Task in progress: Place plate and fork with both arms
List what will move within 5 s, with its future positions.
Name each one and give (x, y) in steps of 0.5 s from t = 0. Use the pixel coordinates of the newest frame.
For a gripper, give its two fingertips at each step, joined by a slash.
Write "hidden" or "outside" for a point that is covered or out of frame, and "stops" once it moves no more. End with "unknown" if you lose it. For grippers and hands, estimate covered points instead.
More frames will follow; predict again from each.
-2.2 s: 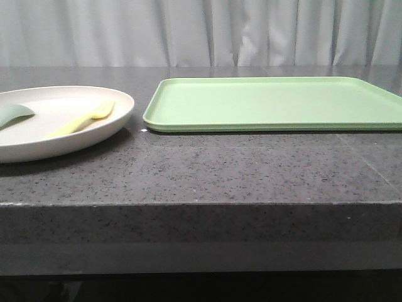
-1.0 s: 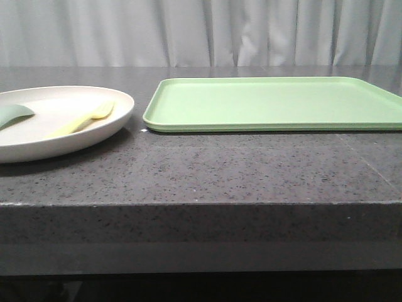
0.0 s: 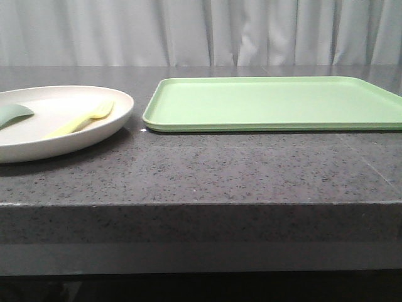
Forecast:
cream round plate: (39, 123) (39, 123) (39, 123) (39, 123) (39, 123) (39, 123) (38, 123) (35, 117) (33, 97) (86, 44) (182, 55)
yellow plastic fork: (80, 121) (80, 121) (80, 121) (80, 121) (80, 121) (80, 120) (77, 121) (72, 120) (69, 108) (130, 46) (218, 56)
grey-green spoon: (4, 120) (4, 120) (4, 120) (4, 120) (4, 120) (4, 119) (5, 118) (4, 109) (4, 83) (53, 43) (145, 56)
robot's left gripper: outside outside outside outside outside outside outside outside outside outside (151, 63)/(152, 62)

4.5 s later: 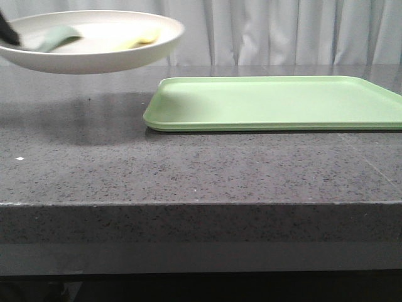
cream round plate: (89, 42) (188, 56) (284, 71) (278, 86) (275, 92) stops
yellow plastic fork: (134, 42) (223, 56) (311, 71) (304, 87) (301, 93) (301, 93) (301, 93) (301, 93) (301, 93) (301, 93) (295, 93)
grey-green spoon: (55, 40) (150, 56) (243, 73) (239, 85) (237, 90) stops
robot's left gripper: (2, 39)/(4, 38) (156, 63)/(157, 62) (208, 76)/(210, 75) (200, 80)/(211, 73) (175, 53)/(195, 40) (184, 33)/(184, 33) (54, 17)/(54, 17) outside outside stops
robot's right gripper: outside outside outside outside outside outside outside outside (320, 16)/(363, 29) (279, 78)/(317, 87) (276, 90)/(310, 97)

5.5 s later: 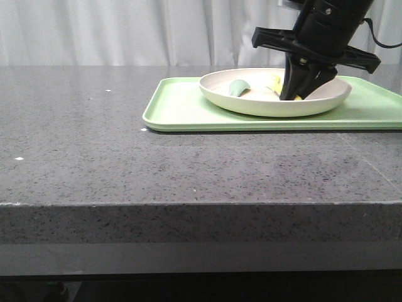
yellow plastic fork: (286, 92) (337, 74) (377, 71) (376, 100) (375, 104) stops
robot's right gripper: (291, 96)/(297, 98) (333, 55)/(340, 57) (386, 77)/(394, 78) (388, 100)/(401, 101) (398, 46)/outside outside outside outside stops

